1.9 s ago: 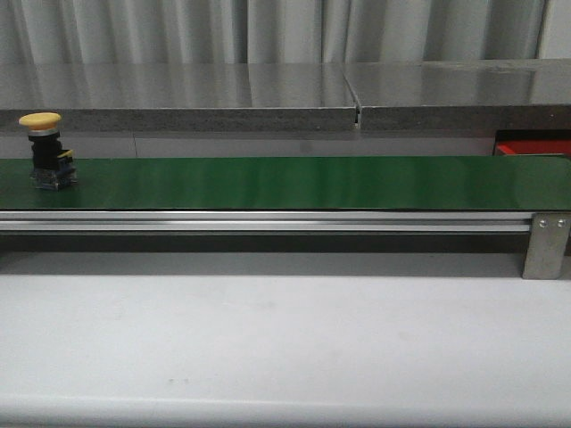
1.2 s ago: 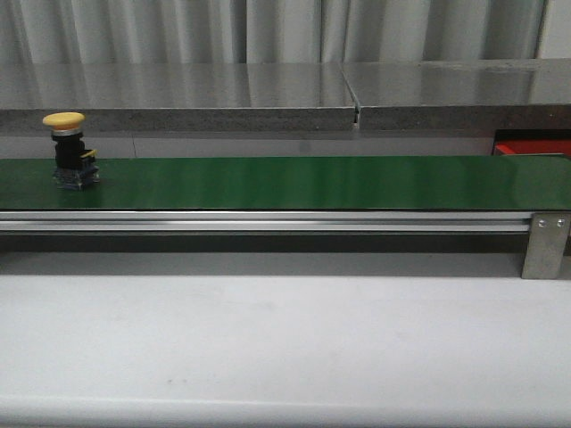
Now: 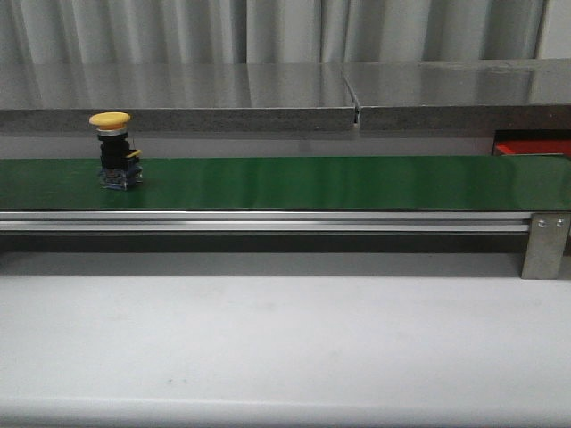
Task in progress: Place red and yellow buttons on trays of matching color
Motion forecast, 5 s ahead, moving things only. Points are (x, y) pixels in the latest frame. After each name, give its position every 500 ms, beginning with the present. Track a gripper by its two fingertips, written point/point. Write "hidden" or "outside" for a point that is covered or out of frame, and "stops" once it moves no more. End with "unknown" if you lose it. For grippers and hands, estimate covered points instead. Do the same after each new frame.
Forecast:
yellow push button: (116, 152) (134, 152) (152, 152) (169, 152) (188, 152) (206, 151) (224, 151) (243, 151) (261, 151) (278, 151) (298, 150)
red push button: hidden hidden hidden (0, 153) (9, 152) (22, 152) (39, 151) (57, 151) (75, 151) (93, 151) (112, 151)
robot's right gripper: outside outside outside outside outside outside (424, 49)/(459, 37) (316, 117)/(340, 95) (302, 140)/(324, 119) (288, 143)/(311, 125) (289, 146)/(311, 126)

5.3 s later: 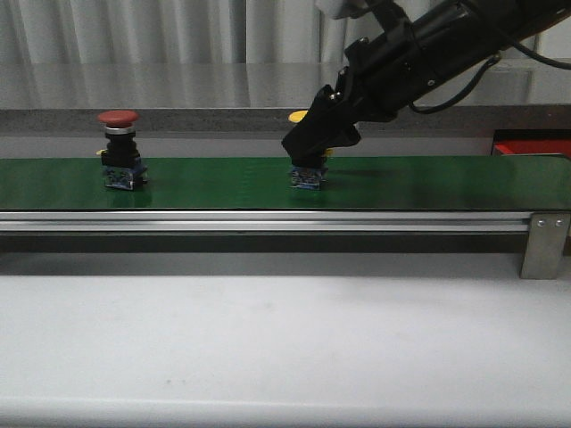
yellow push button: (309, 150) (326, 150) (455, 93) (563, 45) hidden hidden hidden hidden hidden hidden hidden
red push button: (122, 151) (139, 151) (157, 151) (175, 151) (194, 151) (211, 151) (231, 151) (249, 151) (267, 151) (284, 151) (305, 150)
robot's right gripper: (290, 146)/(312, 126) (300, 140)/(313, 127) (348, 50)/(364, 41) outside outside outside outside outside outside outside outside

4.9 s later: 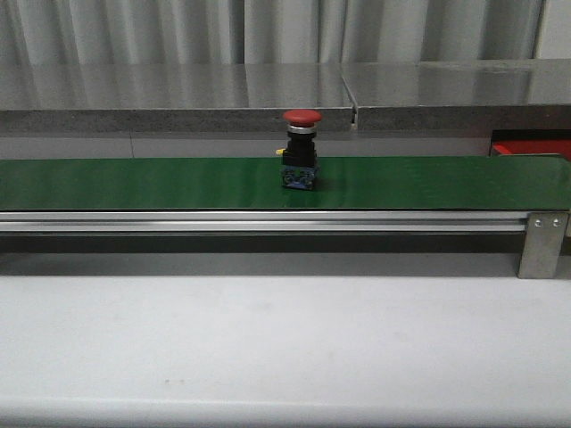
red push button: (301, 150) (321, 150) (341, 150) (361, 146) (383, 130) (482, 75) (550, 76) (561, 127) (565, 159) stops
robot's right gripper: outside (538, 57)/outside (401, 106)/(427, 90) (358, 127)/(381, 113) (360, 131)/(374, 121) (461, 30)/(481, 20) (563, 51)/outside (554, 110)/outside (553, 117)/outside (543, 110)/outside outside

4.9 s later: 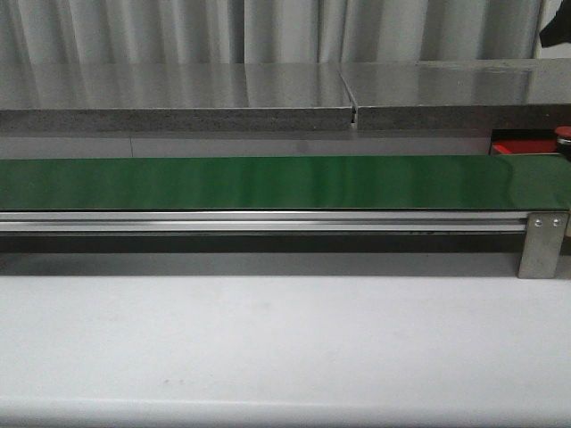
robot's right gripper: (555, 21)/outside outside outside outside outside outside outside outside outside outside outside

